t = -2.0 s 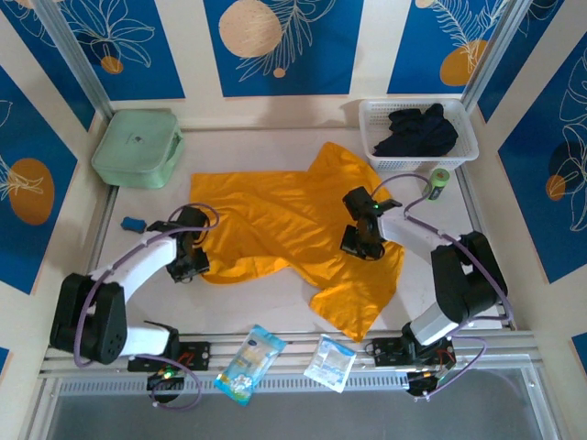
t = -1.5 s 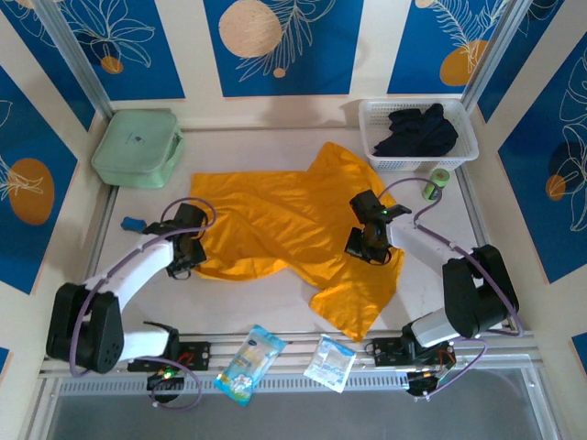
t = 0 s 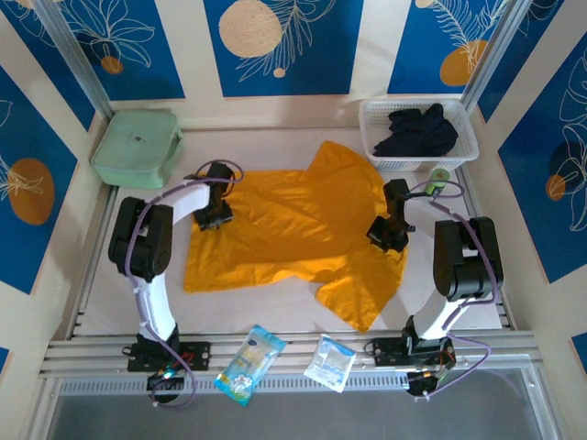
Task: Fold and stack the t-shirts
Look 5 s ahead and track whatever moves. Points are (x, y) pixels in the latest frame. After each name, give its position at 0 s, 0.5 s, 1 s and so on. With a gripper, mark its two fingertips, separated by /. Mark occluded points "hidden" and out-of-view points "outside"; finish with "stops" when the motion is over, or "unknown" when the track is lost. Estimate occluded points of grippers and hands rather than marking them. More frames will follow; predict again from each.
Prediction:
orange t-shirt: (305, 233) (309, 226) (297, 232) (294, 233) (294, 233) (294, 237) stops
robot's left gripper: (208, 227)/(221, 223) (212, 211)/(225, 207) (189, 229)/(205, 226) (190, 194)/(213, 189) (223, 216)/(241, 215) (216, 225)/(234, 223) (204, 231)/(226, 230) (205, 219)/(228, 217) (205, 220)/(228, 218) (201, 237)/(224, 235) (203, 252)/(225, 249)
robot's right gripper: (378, 248)/(378, 248) (381, 246)/(381, 246) (360, 255)/(360, 255) (344, 167)/(344, 167) (338, 178)/(338, 178) (342, 200)/(342, 200) (339, 189)/(339, 189) (331, 176)/(331, 176) (329, 175)/(329, 175) (342, 168)/(342, 168) (337, 170)/(337, 170)

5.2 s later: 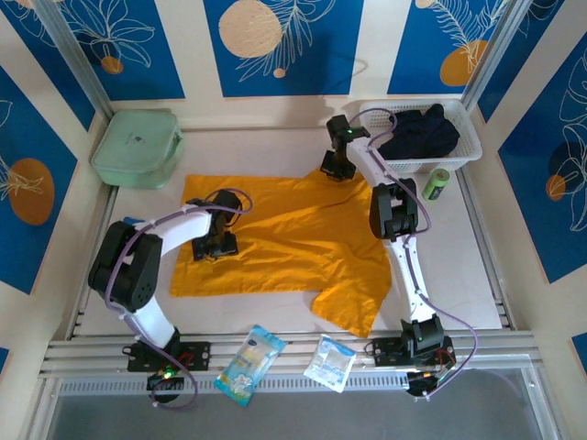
robot's left gripper: (205, 257)/(228, 253) (193, 214)/(223, 210) (178, 201)/(202, 195) (186, 178)/(205, 173) (201, 172)/(213, 171) (199, 176)/(211, 178) (201, 174)/(215, 177) (212, 180)/(212, 180) (202, 169)/(202, 169) (198, 174)/(198, 174) (191, 177)/(192, 177)
robot's right gripper: (335, 177)/(335, 177) (328, 176)/(331, 177) (271, 205)/(272, 205) (279, 220)/(279, 220) (280, 220)/(280, 220) (280, 220)/(280, 220) (280, 220)/(280, 220) (280, 220)/(280, 220) (297, 207)/(304, 207) (337, 180)/(343, 180) (327, 204)/(331, 204)

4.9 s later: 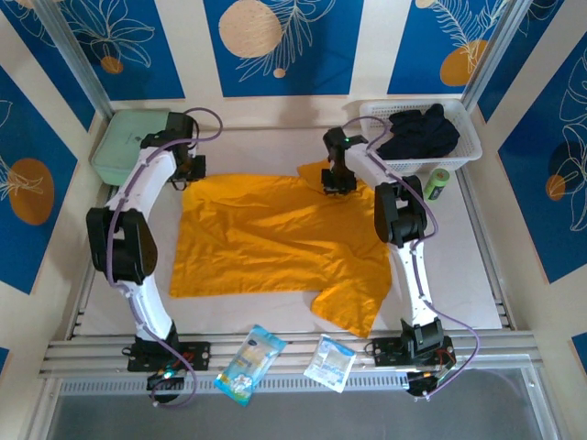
orange t-shirt: (290, 241) (288, 247) (288, 247) (288, 247) (288, 247) (287, 245) (276, 216) (263, 200) (255, 229) (266, 219) (282, 186)
robot's left gripper: (193, 176)/(194, 176) (190, 183)/(191, 183) (190, 182)/(190, 182) (191, 181)/(191, 181) (192, 182)/(192, 182) (193, 175)/(193, 175) (158, 135)/(159, 135) (84, 153)/(85, 153) (17, 187)/(18, 187) (49, 131)/(50, 131) (122, 111)/(123, 111)
robot's right gripper: (332, 195)/(336, 195) (315, 213)/(322, 212) (331, 169)/(339, 169) (334, 186)/(344, 186) (339, 187)/(341, 187) (333, 181)/(333, 181) (354, 121)/(354, 121) (400, 127)/(400, 127) (485, 140)/(485, 140) (465, 77)/(465, 77) (443, 57)/(443, 56)

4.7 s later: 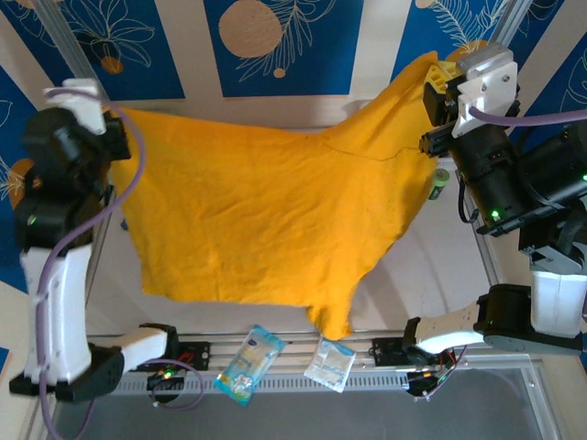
orange t-shirt: (275, 205) (286, 172) (272, 195) (257, 217) (250, 231) (267, 218) (274, 223) (274, 226) (273, 228) (272, 231) (270, 233)
robot's left gripper: (100, 112)/(100, 112) (114, 108)/(114, 108) (93, 94)/(94, 94) (26, 110)/(27, 110) (59, 98)/(60, 98) (166, 119)/(167, 119) (187, 126)/(187, 127) (180, 130)/(180, 130) (183, 150)/(183, 150) (179, 149)/(179, 149) (174, 159)/(174, 159)
robot's right gripper: (437, 68)/(438, 68) (391, 81)/(391, 81) (409, 97)/(409, 97) (469, 137)/(469, 136) (423, 87)/(423, 87) (367, 101)/(367, 101) (345, 134)/(345, 134) (343, 139)/(343, 139) (336, 158)/(336, 158) (335, 180)/(336, 180) (335, 193)/(335, 193)

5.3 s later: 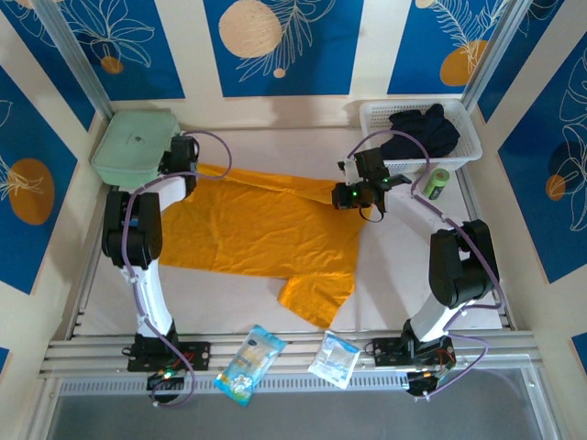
robot's left gripper: (172, 160)/(172, 160) (161, 168)/(177, 173) (144, 151)/(176, 159) (133, 140)/(173, 145) (133, 165)/(176, 165) (139, 172)/(180, 172) (139, 172)/(180, 172) (139, 172)/(180, 172) stops
robot's right gripper: (335, 199)/(335, 199) (330, 207)/(330, 207) (324, 230)/(324, 230) (316, 219)/(334, 218) (315, 192)/(327, 192) (310, 195)/(322, 195) (313, 191)/(316, 191) (305, 196)/(305, 196) (296, 207)/(297, 207) (318, 188)/(330, 188) (311, 193)/(321, 194)

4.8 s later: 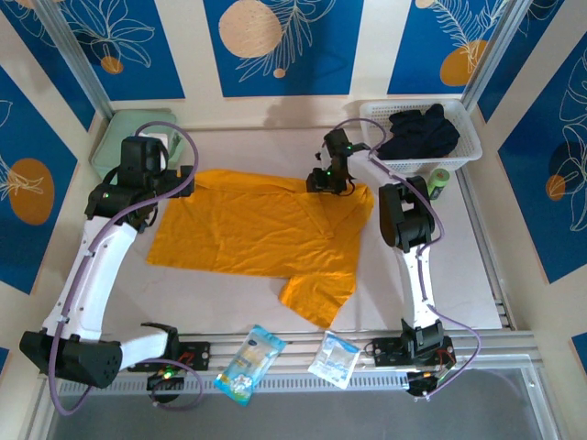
orange t-shirt: (266, 235) (266, 235) (266, 235) (266, 235) (266, 235) (266, 235) (266, 235) (266, 234) (273, 228) (277, 225) (278, 223)
robot's left gripper: (143, 173)/(183, 174) (145, 173)/(186, 174) (146, 173)/(187, 174) (148, 174)/(188, 175) (149, 174)/(189, 175) (151, 177)/(190, 179) (150, 198)/(188, 195) (160, 241)/(186, 235) (167, 252)/(186, 248) (168, 267)/(185, 260) (150, 259)/(159, 253)
robot's right gripper: (312, 191)/(323, 191) (312, 193)/(316, 193) (303, 198)/(303, 198) (288, 208)/(289, 208) (284, 210)/(284, 210) (277, 210)/(288, 212) (313, 209)/(326, 213) (342, 210)/(343, 210) (348, 202)/(348, 202) (348, 191)/(349, 191) (342, 194)/(349, 195)

